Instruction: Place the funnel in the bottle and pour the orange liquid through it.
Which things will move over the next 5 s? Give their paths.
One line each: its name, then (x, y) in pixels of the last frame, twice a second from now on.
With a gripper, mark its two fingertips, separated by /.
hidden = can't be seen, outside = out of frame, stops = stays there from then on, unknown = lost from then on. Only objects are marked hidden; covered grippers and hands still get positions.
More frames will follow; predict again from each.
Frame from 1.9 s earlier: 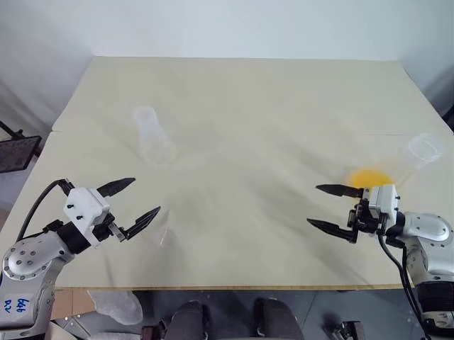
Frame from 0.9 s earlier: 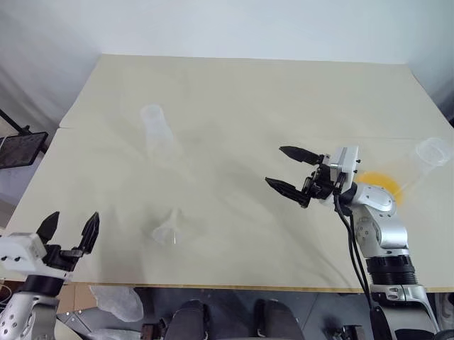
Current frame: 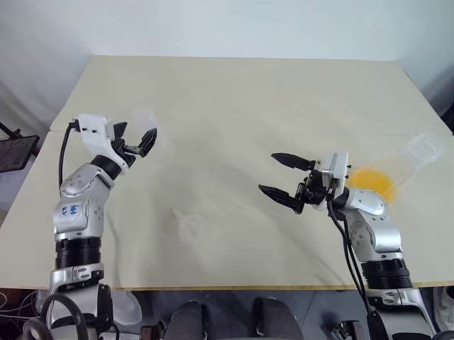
small translucent conical flask: (154, 139) (154, 139) (212, 134) (260, 154) (264, 167) (268, 179) stops
clear plastic funnel: (188, 227) (189, 225) (194, 223) (184, 227) (180, 229) (177, 231) (186, 226) (194, 224) (182, 227) (171, 227) (160, 222)
large clear conical flask: (394, 171) (394, 171) (403, 176) (402, 175) (401, 174) (399, 174) (395, 172) (398, 173) stops
left gripper: (127, 122)/(156, 128) (133, 113)/(165, 118) (204, 106)/(231, 121) (261, 128)/(281, 150) (264, 137)/(277, 165) (267, 147)/(272, 179) (171, 136)/(192, 166) (100, 217)/(131, 233) (149, 222)/(177, 242) (165, 213)/(187, 227) (165, 211)/(168, 217)
right gripper: (271, 155)/(258, 186) (270, 154)/(258, 184) (308, 159)/(289, 188) (343, 170)/(319, 199) (346, 176)/(320, 203) (348, 182)/(321, 208) (305, 176)/(289, 208) (274, 193)/(271, 232) (271, 193)/(270, 232) (278, 197)/(275, 235) (289, 197)/(281, 234)

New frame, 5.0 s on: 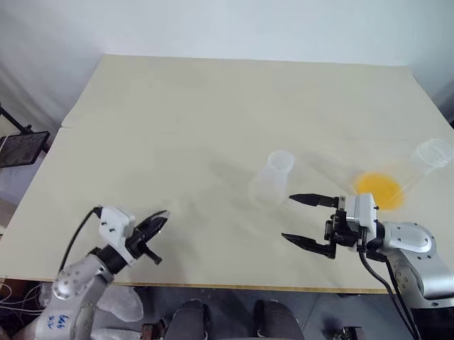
clear plastic funnel: (160, 222) (209, 144) (245, 131) (265, 142) (278, 149) (266, 166) (249, 179) (236, 191) (236, 191) (234, 190) (229, 188)
left gripper: (165, 211)/(168, 217) (208, 136)/(213, 146) (246, 129)/(251, 137) (268, 140)/(272, 147) (280, 131)/(290, 147) (263, 137)/(278, 158) (204, 165)/(221, 185) (148, 190)/(169, 208) (195, 176)/(215, 200) (219, 175)/(233, 191) (225, 178)/(231, 182)
right gripper: (289, 197)/(281, 234) (345, 187)/(320, 212) (363, 183)/(331, 204) (355, 183)/(323, 203) (352, 183)/(320, 202) (347, 181)/(316, 202) (333, 178)/(306, 203) (319, 172)/(296, 201) (328, 192)/(311, 224) (342, 200)/(323, 231) (342, 197)/(321, 227)

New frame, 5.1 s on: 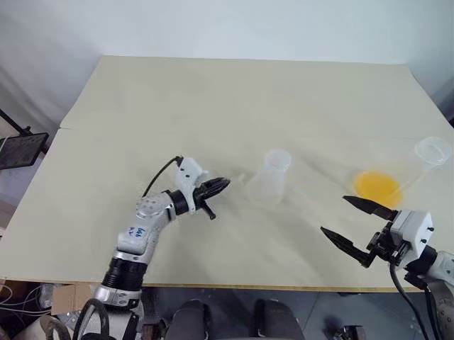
clear plastic funnel: (228, 188) (245, 173) (261, 157) (264, 149) (278, 151) (279, 155) stops
left gripper: (226, 178)/(231, 181) (241, 164)/(245, 168) (255, 150)/(260, 155) (258, 142)/(262, 147) (268, 137)/(279, 146) (270, 131)/(285, 151) (248, 144)/(259, 174) (206, 178)/(222, 210) (209, 179)/(223, 217) (213, 181)/(228, 221) (216, 180)/(232, 221)
right gripper: (343, 197)/(321, 227) (352, 190)/(325, 217) (361, 182)/(328, 207) (356, 183)/(323, 208) (355, 183)/(323, 207) (369, 175)/(333, 196) (391, 171)/(351, 191) (412, 178)/(373, 195) (439, 166)/(403, 178) (441, 148)/(404, 157) (428, 140)/(398, 146)

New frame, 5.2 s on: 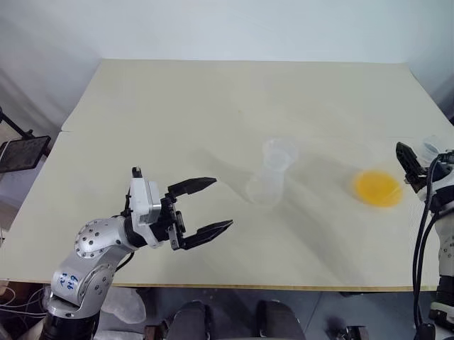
large clear conical flask: (397, 173) (364, 143) (338, 116) (334, 107) (330, 102) (333, 98) (336, 94) (337, 93) (339, 90) (340, 85) (343, 79)
left gripper: (216, 179)/(233, 221) (219, 173)/(235, 213) (221, 170)/(237, 208) (225, 172)/(241, 208) (229, 171)/(246, 207) (230, 168)/(247, 203) (231, 164)/(249, 199) (233, 162)/(251, 197) (234, 162)/(253, 197) stops
right gripper: (425, 139)/(398, 142) (375, 107)/(349, 122) (327, 87)/(308, 117) (303, 95)/(299, 133) (294, 96)/(298, 133) (294, 96)/(298, 134) (294, 95)/(299, 134) (293, 97)/(299, 137) (293, 96)/(299, 136) (293, 93)/(300, 133) (293, 87)/(300, 127)

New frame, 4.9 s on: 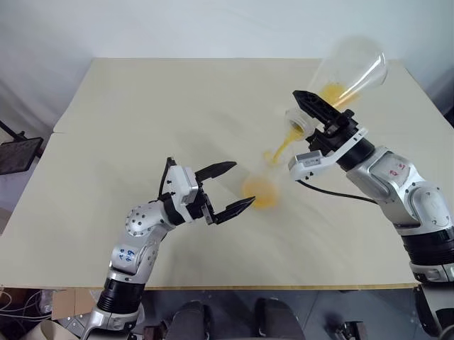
large clear conical flask: (342, 81) (344, 77) (345, 75) (344, 73) (343, 73) (340, 83) (340, 100) (358, 138) (362, 154) (354, 159) (359, 160)
left gripper: (237, 163)/(255, 198) (237, 162)/(255, 197) (236, 162)/(255, 196) (236, 161)/(256, 195) (236, 161)/(256, 194) (237, 161)/(256, 194) (236, 161)/(255, 195) (236, 162)/(254, 197) (238, 163)/(256, 198) (234, 163)/(252, 197) (214, 168)/(232, 199)
right gripper: (292, 91)/(300, 130) (293, 86)/(300, 126) (294, 84)/(301, 125) (294, 84)/(301, 125) (292, 85)/(300, 125) (295, 87)/(301, 130) (313, 92)/(309, 131) (375, 101)/(343, 117) (388, 120)/(358, 126) (394, 117)/(358, 126) (384, 117)/(354, 139)

